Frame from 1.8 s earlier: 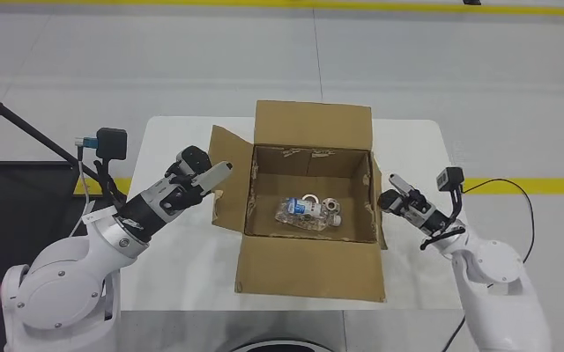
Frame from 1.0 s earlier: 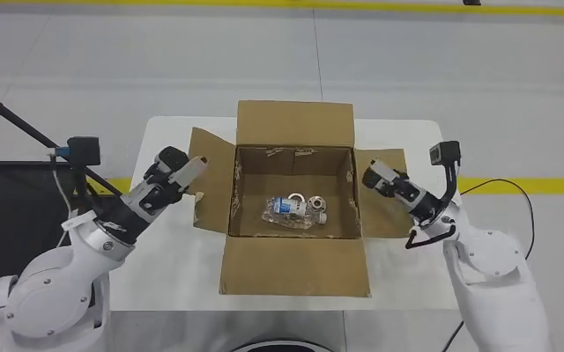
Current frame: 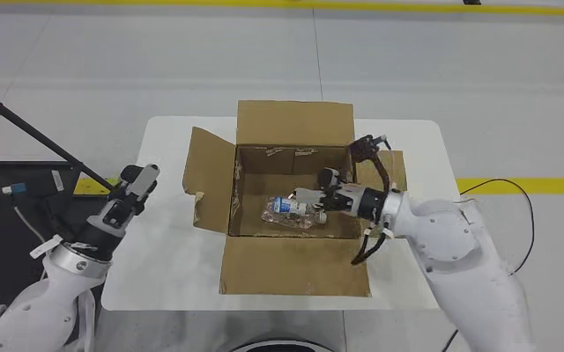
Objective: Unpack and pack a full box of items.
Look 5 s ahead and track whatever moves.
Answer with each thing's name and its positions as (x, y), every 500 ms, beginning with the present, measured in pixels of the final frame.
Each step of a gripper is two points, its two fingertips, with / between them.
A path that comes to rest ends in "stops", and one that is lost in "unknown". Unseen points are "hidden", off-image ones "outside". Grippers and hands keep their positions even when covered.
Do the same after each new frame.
clear plastic bottle: (293, 212) (293, 212) (293, 212) (293, 212) (287, 211) (280, 202) (297, 181) (397, 153) (422, 170) (427, 179) (423, 182)
robot's left gripper: (142, 171)/(154, 169) (130, 182)/(130, 170) (132, 181)/(132, 170) stops
robot's right gripper: (294, 193)/(319, 177) (266, 213)/(299, 185) (264, 225)/(294, 188) (273, 228)/(299, 188) (278, 218)/(294, 197) (278, 203)/(285, 193) (296, 186)/(304, 175) (393, 155)/(407, 151) (435, 173)/(446, 173) (422, 180)/(433, 181) (413, 182)/(438, 185)

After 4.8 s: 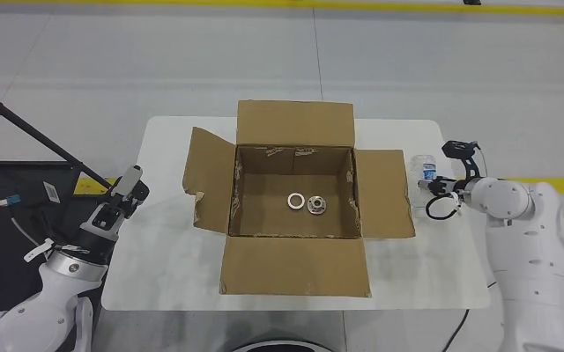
white tape ring: (296, 201) hidden hidden hidden (296, 200) (295, 199) (292, 198) (287, 196) (282, 193) (305, 192) (313, 194)
robot's right gripper: (419, 182)/(431, 184) (410, 171)/(454, 171) (322, 193)/(370, 148) (271, 209)/(305, 176) (286, 201)/(306, 184) (290, 200)/(304, 189) (296, 196)/(296, 196) (288, 203)/(300, 194) (286, 190)/(286, 189) (302, 182)/(303, 182) (317, 188)/(317, 188)

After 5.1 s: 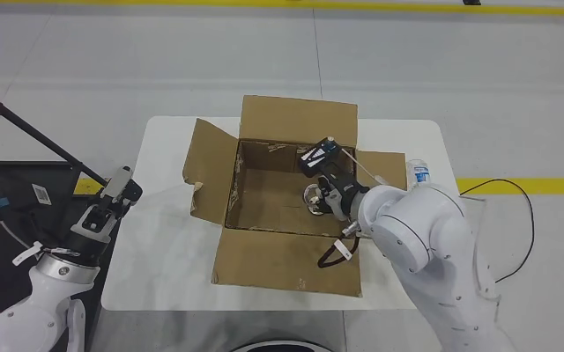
white tape ring: (313, 194) (380, 204) (434, 215) (434, 232) (433, 235) (433, 236) (433, 236) hidden hidden hidden (433, 236)
robot's right gripper: (317, 188)/(317, 188) (372, 176)/(373, 176) (442, 216)/(443, 217) (440, 231)/(441, 232) (437, 236)/(438, 236) (425, 234)/(446, 237) (410, 184)/(477, 181) (302, 197)/(345, 165) (292, 208)/(321, 182) (308, 207)/(325, 193) (309, 210)/(323, 198)

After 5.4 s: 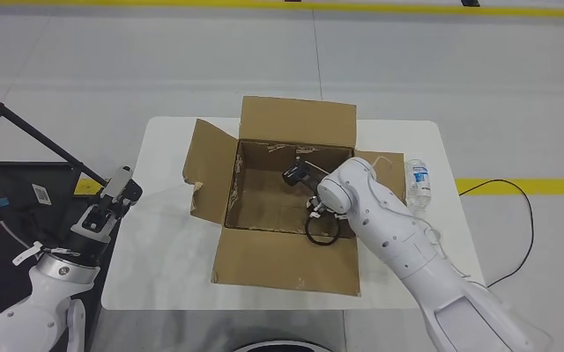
metal flange: (316, 205) (315, 197) (352, 177) (438, 215) (423, 247) (412, 248) stops
robot's right gripper: (311, 209)/(318, 202) (309, 199)/(316, 192) (346, 180)/(356, 173) (432, 214)/(445, 212) (416, 246)/(427, 245) (408, 247)/(418, 246) (403, 247)/(413, 246) (394, 243)/(433, 240) (411, 196)/(457, 202) (370, 200)/(406, 197) (357, 201)/(394, 194)

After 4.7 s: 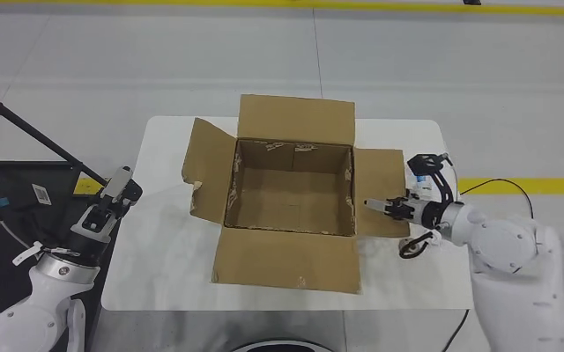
robot's right gripper: (364, 202)/(400, 196) (355, 195)/(394, 188) (386, 188)/(431, 182) (386, 188)/(431, 181) (410, 186)/(461, 185) (421, 227)/(476, 214) (417, 235)/(476, 220) (411, 249)/(451, 241) (400, 247)/(425, 241) (399, 246)/(419, 242) (400, 247)/(415, 244)

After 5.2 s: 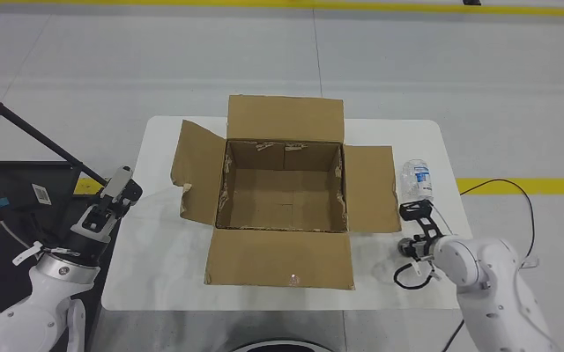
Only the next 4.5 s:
metal flange: (407, 247) (426, 206) (425, 195) (373, 174) (301, 173) (281, 187) stops
robot's left gripper: (128, 182)/(125, 170) (128, 182)/(125, 170) (128, 182)/(125, 170) (128, 182)/(125, 170) (116, 184)/(108, 165) (112, 187)/(103, 166) stops
robot's right gripper: (404, 245)/(412, 243) (421, 203)/(432, 201) (420, 194)/(431, 191) (368, 174)/(377, 168) (290, 170)/(297, 164) (276, 188)/(282, 182) (276, 191)/(282, 186) (253, 201)/(284, 172) (284, 195)/(331, 160) (432, 205)/(502, 201)

